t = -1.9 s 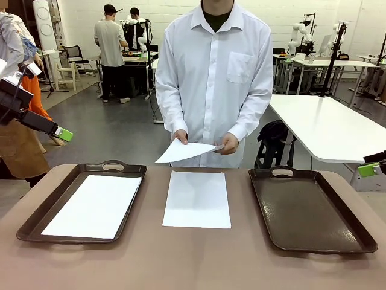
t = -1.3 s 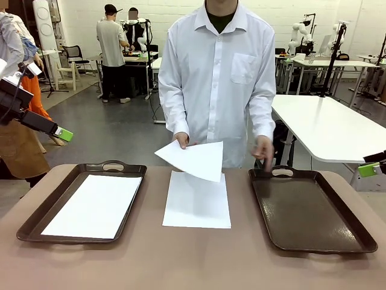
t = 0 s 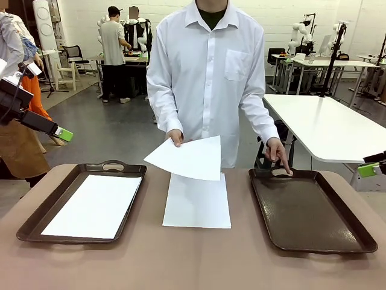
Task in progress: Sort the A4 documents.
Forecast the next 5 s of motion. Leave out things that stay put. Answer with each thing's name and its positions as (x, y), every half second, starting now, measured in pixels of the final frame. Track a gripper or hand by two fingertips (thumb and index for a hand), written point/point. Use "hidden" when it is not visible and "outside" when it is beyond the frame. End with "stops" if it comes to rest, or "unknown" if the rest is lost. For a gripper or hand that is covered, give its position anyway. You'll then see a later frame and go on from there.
hand on the left: (178, 146)/(183, 149) (176, 145)/(181, 147) (175, 144)/(180, 146) (175, 141)/(180, 144) (177, 139)/(181, 142) stops
hand on the right: (273, 159)/(290, 174) (270, 159)/(286, 173) (267, 160)/(282, 174) (265, 159)/(280, 173) stops
robot's right gripper: (365, 163)/(360, 171) (331, 165)/(326, 162) (284, 163)/(281, 151) (261, 164)/(257, 146) (243, 159)/(239, 139) (229, 158)/(225, 138) (221, 154)/(216, 133) (215, 156)/(211, 136) (210, 155)/(208, 143) (207, 148)/(207, 146) (207, 148)/(207, 147)

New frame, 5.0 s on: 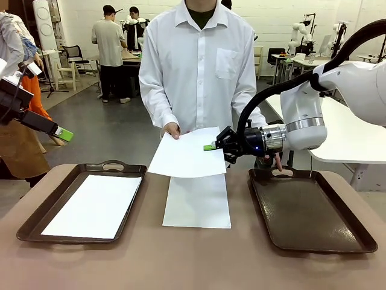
white A4 sheet: (191, 153) (192, 158) (202, 161) (200, 162) (232, 163) (262, 166) (276, 171) (278, 183) (292, 193) (299, 201) (299, 203)
hand on the left: (177, 138)/(181, 141) (166, 148)/(165, 153) (160, 165)/(155, 167) (161, 166)/(157, 169) stops
hand on the right: (267, 158)/(281, 171) (267, 158)/(281, 172) (266, 158)/(280, 173) (266, 158)/(281, 173) (267, 158)/(281, 173) (267, 158)/(281, 173) (267, 158)/(282, 172) (269, 156)/(281, 169) (245, 161)/(252, 167) (232, 165)/(235, 168) (228, 167)/(233, 170)
robot's right gripper: (207, 148)/(207, 147) (207, 147)/(207, 147) (207, 147)/(207, 147) (207, 147)/(207, 147) (234, 144)/(234, 144) (284, 154)/(284, 153) (291, 156)/(291, 156) (287, 169)/(287, 168) (301, 185)/(301, 185) (308, 188)/(308, 187) (308, 191)/(308, 191)

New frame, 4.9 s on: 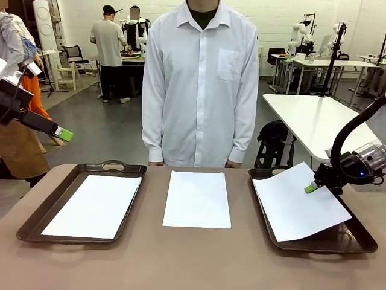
robot's right gripper: (307, 192)/(307, 192) (311, 193)/(311, 193) (312, 197)/(312, 196) (315, 198)/(309, 192) (327, 201)/(313, 188) (337, 201)/(319, 185) (337, 201)/(319, 186) (337, 201)/(319, 185) (337, 201)/(319, 185) (337, 200)/(319, 185) (343, 158)/(326, 155)

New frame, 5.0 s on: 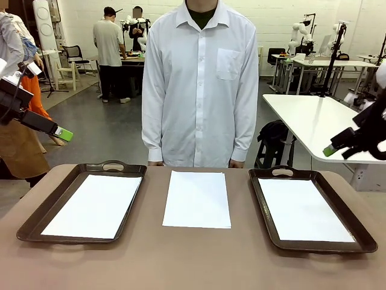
hand on the left: (161, 166)/(156, 170) (161, 166)/(156, 170) (161, 166)/(156, 170) (161, 166)/(156, 170) (160, 166)/(156, 170) (160, 166)/(156, 170) (173, 159)/(170, 163) (179, 170)/(170, 173) (179, 174)/(170, 175) (176, 169)/(171, 171) (173, 165)/(172, 167)
hand on the right: (230, 167)/(235, 170) (230, 167)/(235, 170) (230, 167)/(235, 170) (229, 167)/(234, 170) (229, 167)/(234, 170) (229, 167)/(234, 170) (228, 165)/(233, 167) (229, 172)/(233, 176) (226, 170)/(230, 176) (225, 169)/(228, 176) (223, 168)/(225, 175)
robot's right gripper: (343, 158)/(326, 155) (354, 135)/(343, 144) (343, 139)/(343, 147) stops

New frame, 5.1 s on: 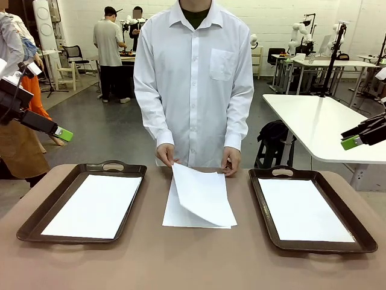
white A4 sheet: (202, 195) (200, 169) (197, 168) (197, 169) (197, 169) (197, 169) (200, 169) (210, 168) (215, 166) (218, 163) (218, 162)
hand on the left: (173, 164)/(172, 167) (169, 155)/(169, 159) (168, 153)/(167, 158) (169, 153)/(169, 157) (171, 153)/(170, 157) (170, 153)/(168, 157) (152, 155)/(149, 162) (122, 153)/(110, 166) (127, 152)/(115, 164) (131, 151)/(118, 163) (131, 151)/(118, 162)
hand on the right: (223, 167)/(225, 175) (217, 157)/(222, 163) (216, 154)/(220, 159) (216, 154)/(221, 157) (218, 155)/(223, 158) (220, 155)/(224, 159) (221, 155)/(225, 159) (227, 153)/(231, 157) (233, 151)/(237, 155) (236, 149)/(241, 153) (236, 149)/(240, 152)
robot's left gripper: (70, 138)/(62, 134) (70, 138)/(62, 134) (70, 138)/(62, 134) (70, 138)/(62, 134) (70, 138)/(62, 134) (70, 138)/(62, 134) (70, 138)/(62, 134) (70, 138)/(62, 134) (70, 138)/(62, 134) (70, 138)/(62, 134) (76, 142)/(67, 141)

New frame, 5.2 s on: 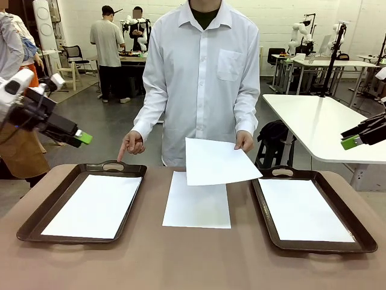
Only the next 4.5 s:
robot's left gripper: (87, 141)/(79, 144) (132, 146)/(126, 160) (151, 143)/(146, 161) (169, 145)/(162, 163) (180, 142)/(174, 161) (187, 142)/(181, 163) (194, 142)/(189, 163) (196, 145)/(192, 163) (199, 151)/(197, 159) (197, 154)/(197, 156)

